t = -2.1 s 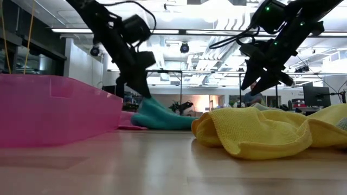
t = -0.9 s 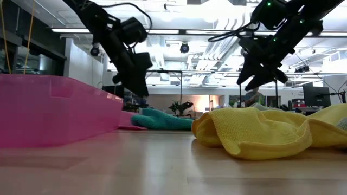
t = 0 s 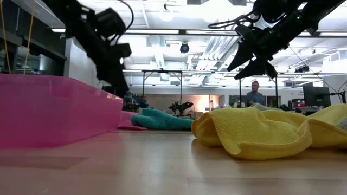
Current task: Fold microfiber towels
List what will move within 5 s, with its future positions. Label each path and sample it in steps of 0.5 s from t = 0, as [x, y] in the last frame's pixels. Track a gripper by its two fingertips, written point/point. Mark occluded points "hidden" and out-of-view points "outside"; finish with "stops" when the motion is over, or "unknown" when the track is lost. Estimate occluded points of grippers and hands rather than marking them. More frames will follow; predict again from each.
pink microfiber towel: [119, 121] [119, 121] [114, 121] [109, 121] stops
robot's left gripper: [126, 92]/[128, 91] [128, 115]/[128, 115] [99, 122]/[99, 122] [96, 106]/[96, 106] [134, 76]/[134, 76] [157, 81]/[157, 81] [172, 105]/[172, 105] [171, 120]/[171, 120] [168, 123]/[168, 123] [167, 123]/[167, 123] [170, 92]/[170, 92]
robot's right gripper: [228, 71]/[235, 78] [228, 71]/[235, 78] [228, 71]/[235, 78] [228, 72]/[235, 79] [228, 71]/[235, 79] [221, 95]/[230, 101] [207, 109]/[213, 114] [217, 119]/[217, 120] [233, 121]/[233, 121] [239, 96]/[239, 96] [236, 90]/[236, 90]

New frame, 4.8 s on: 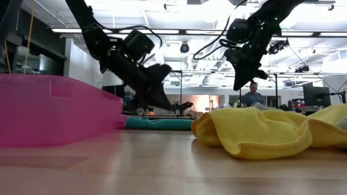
robot's left gripper: [172, 108]/[172, 108] [158, 97]/[161, 95] [153, 102]/[159, 97] [149, 111]/[156, 108] [145, 113]/[152, 113] [143, 121]/[150, 121] [145, 120]/[148, 121] [147, 112]/[147, 112] [141, 101]/[141, 101] [148, 107]/[148, 107] [147, 99]/[151, 99]
robot's right gripper: [235, 90]/[235, 90] [236, 90]/[236, 90] [233, 89]/[233, 89] [233, 89]/[233, 89] [233, 89]/[233, 89] [233, 89]/[233, 89] [233, 89]/[233, 89] [232, 89]/[232, 89] [232, 89]/[232, 89] [230, 87]/[230, 87] [223, 82]/[227, 86]

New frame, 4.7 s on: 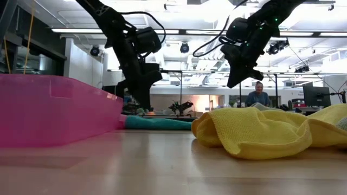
teal microfiber towel: [183, 122] [185, 122] [186, 122] [188, 122] [191, 123] [194, 123] [196, 123] stops
robot's left gripper: [147, 107]/[149, 107] [164, 88]/[168, 85] [170, 92]/[174, 89] [163, 112]/[168, 110] [158, 128]/[162, 127] [157, 124]/[160, 124] [168, 91]/[171, 90] [180, 69]/[182, 64] [161, 96]/[162, 97] [154, 109]/[152, 111] [151, 123]/[148, 126]
robot's right gripper: [229, 86]/[230, 87] [221, 89]/[224, 93] [225, 118]/[225, 119] [230, 126]/[230, 126] [237, 126]/[237, 126] [237, 123]/[237, 123] [229, 97]/[229, 97] [244, 95]/[244, 95] [244, 95]/[246, 99] stops

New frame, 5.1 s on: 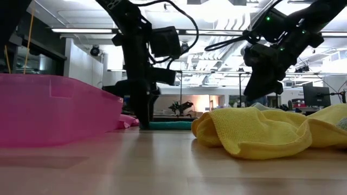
teal microfiber towel: [197, 125] [198, 124] [200, 124] [201, 124] [204, 123] [203, 123] [197, 120] [198, 115] [198, 116] [199, 119] [200, 120]
robot's left gripper: [150, 125]/[147, 127] [152, 124]/[147, 127] [152, 124]/[148, 126] [151, 123]/[148, 126] [152, 124]/[151, 124] [146, 126]/[146, 126] [130, 118]/[130, 118] [143, 104]/[143, 104] [155, 104]/[155, 104] [154, 111]/[154, 111] [154, 111]/[154, 111]
robot's right gripper: [245, 96]/[248, 101] [256, 109]/[252, 108] [257, 130]/[251, 126] [260, 131]/[260, 131] [264, 126]/[264, 126] [267, 127]/[267, 127] [263, 110]/[263, 110] [248, 105]/[248, 105] [252, 110]/[252, 110] stops

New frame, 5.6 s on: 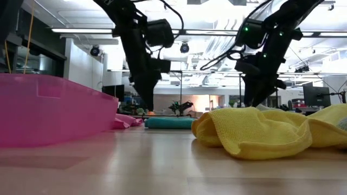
teal microfiber towel: [201, 122] [201, 122] [200, 122] [199, 122] [201, 122] [210, 121] [229, 116] [230, 113] [225, 112] [220, 112] [216, 115]
robot's left gripper: [150, 105]/[152, 107] [174, 92]/[177, 89] [179, 96]/[182, 93] [176, 118]/[179, 118] [174, 127]/[176, 128] [176, 101]/[178, 101] [175, 121]/[175, 121] [173, 128]/[173, 128] [177, 128]/[177, 128] [179, 126]/[179, 126] [180, 125]/[180, 125]
robot's right gripper: [245, 104]/[253, 106] [256, 107]/[266, 112] [254, 120]/[266, 126] [245, 123]/[258, 129] [249, 125]/[256, 128] [270, 120]/[270, 120] [283, 98]/[283, 98] [265, 86]/[265, 86] [241, 85]/[241, 85] [230, 84]/[230, 84] [227, 98]/[227, 98]

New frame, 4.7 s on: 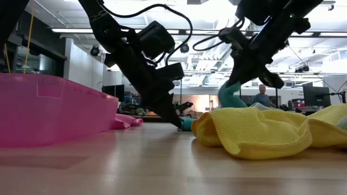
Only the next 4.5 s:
teal microfiber towel: [217, 113] [215, 116] [214, 117] stops
robot's left gripper: [180, 125]/[180, 125] [180, 125]/[180, 125] [183, 123]/[183, 123] [183, 122]/[183, 122] [183, 122]/[183, 122] [182, 121]/[182, 121] [171, 110]/[172, 111] [184, 96]/[183, 98] [199, 97]/[197, 102] [207, 104]/[206, 112]
robot's right gripper: [229, 89]/[229, 89] [224, 101]/[224, 101] [218, 99]/[219, 99] [214, 96]/[219, 100] [204, 85]/[216, 99] [214, 70]/[223, 82] [251, 80]/[260, 89] [255, 83]/[263, 93] stops

